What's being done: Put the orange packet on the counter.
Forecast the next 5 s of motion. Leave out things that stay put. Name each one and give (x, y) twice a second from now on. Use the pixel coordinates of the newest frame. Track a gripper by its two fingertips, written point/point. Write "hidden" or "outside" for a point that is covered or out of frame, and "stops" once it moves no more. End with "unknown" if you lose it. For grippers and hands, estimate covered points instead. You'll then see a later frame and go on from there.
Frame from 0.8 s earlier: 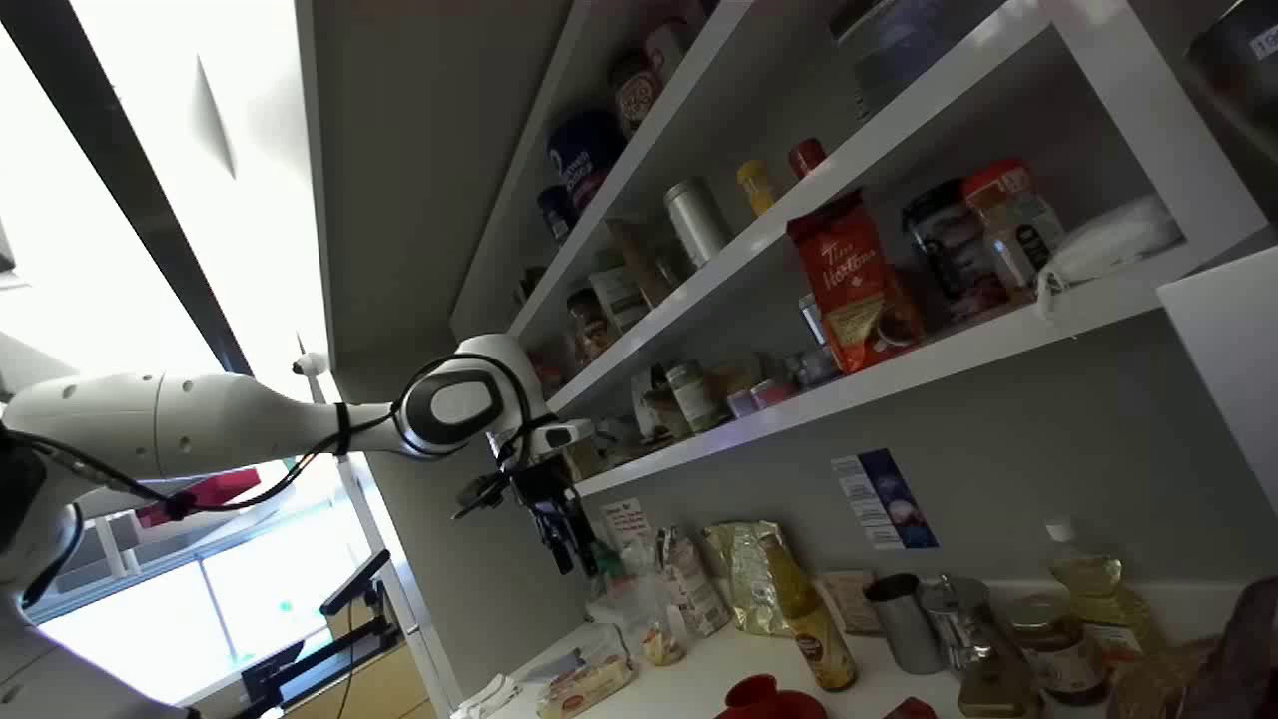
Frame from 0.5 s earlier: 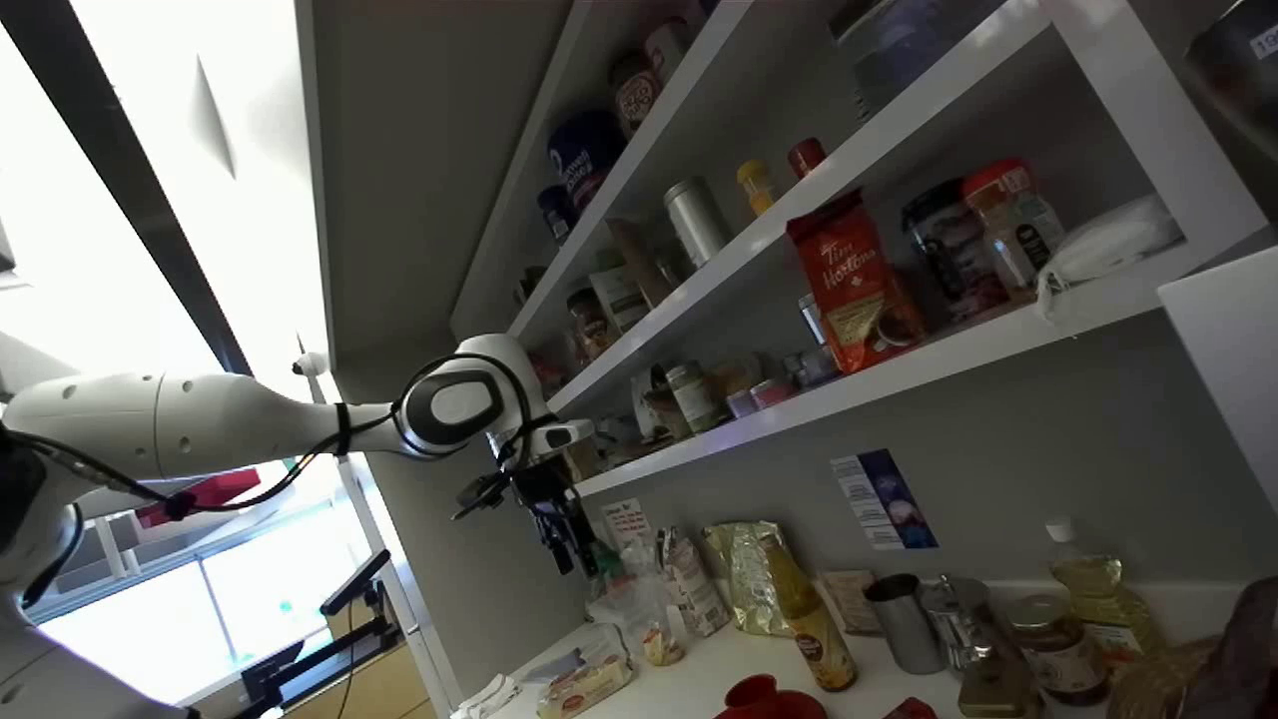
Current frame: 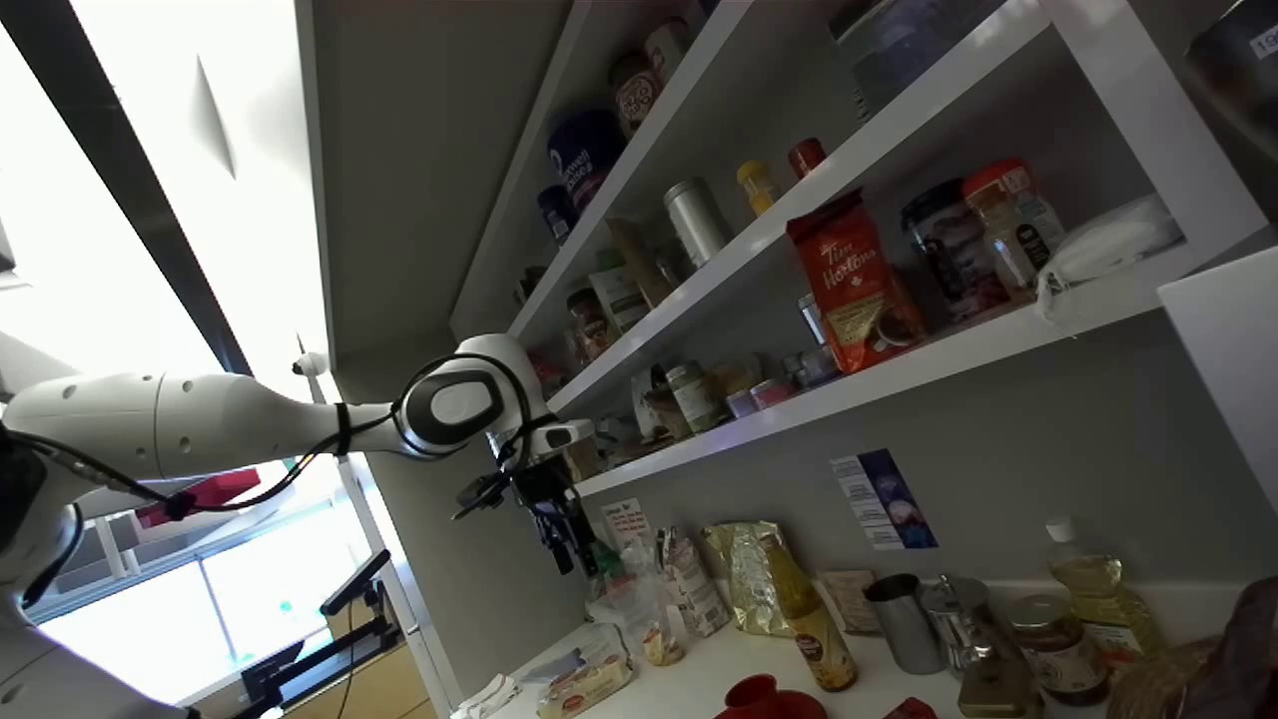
orange Tim Hortons coffee packet: (855, 284) (855, 284) (855, 284) (855, 284) (855, 284) (855, 284) (855, 284) (855, 284) (854, 285) (822, 304) (756, 344)
gripper: (597, 578)/(573, 574) (597, 578)/(573, 574) (602, 576)/(579, 573) (640, 513)/(630, 528) (667, 384)/(665, 415) (730, 296)/(726, 334) (802, 289)/(778, 322) (835, 277)/(803, 310) (855, 282)/(834, 301) (845, 291)/(844, 292) (791, 317)/(790, 318)

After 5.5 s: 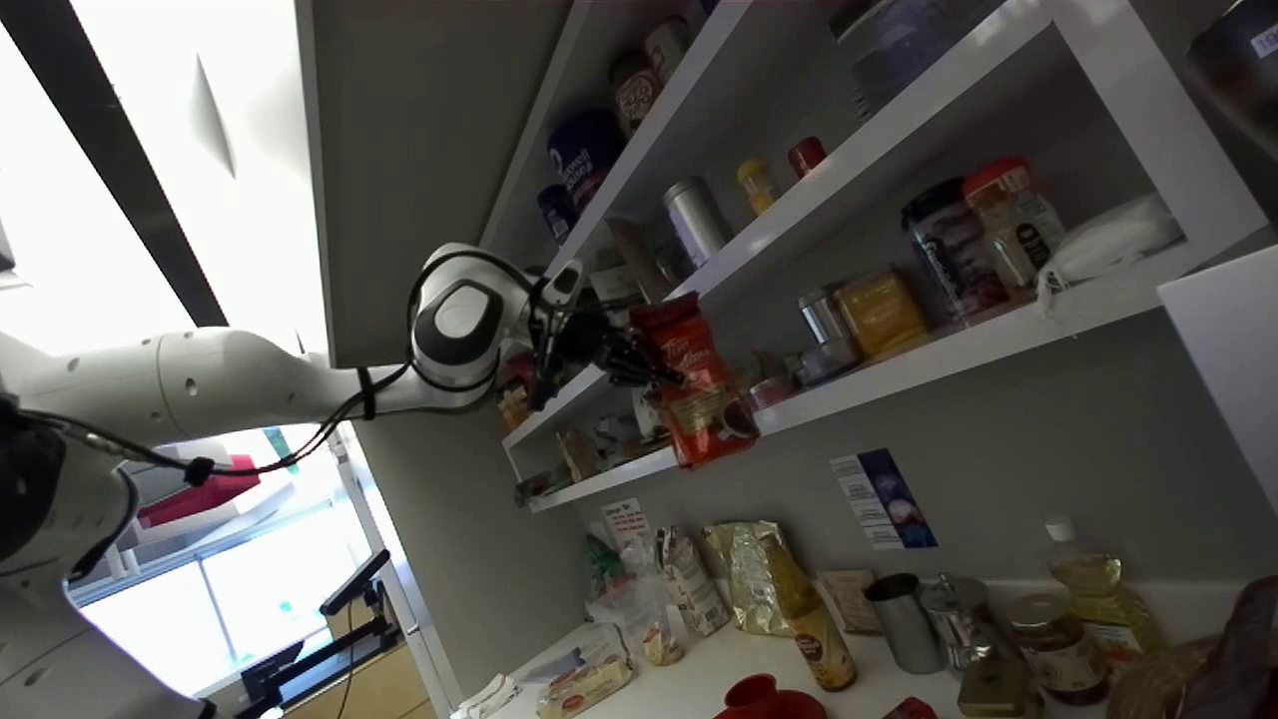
orange Tim Hortons coffee packet: (695, 382) (632, 469) (603, 550) (604, 609) (622, 643) (641, 678) (658, 697) stops
gripper: (689, 383)/(689, 383) (628, 470)/(627, 471) (597, 546)/(597, 546) (601, 614)/(601, 615) (640, 667)/(639, 668) (643, 667)/(642, 667) (656, 665)/(655, 666) (666, 671)/(663, 672) (665, 646)/(640, 657) (636, 582)/(595, 602) (620, 536)/(573, 559)

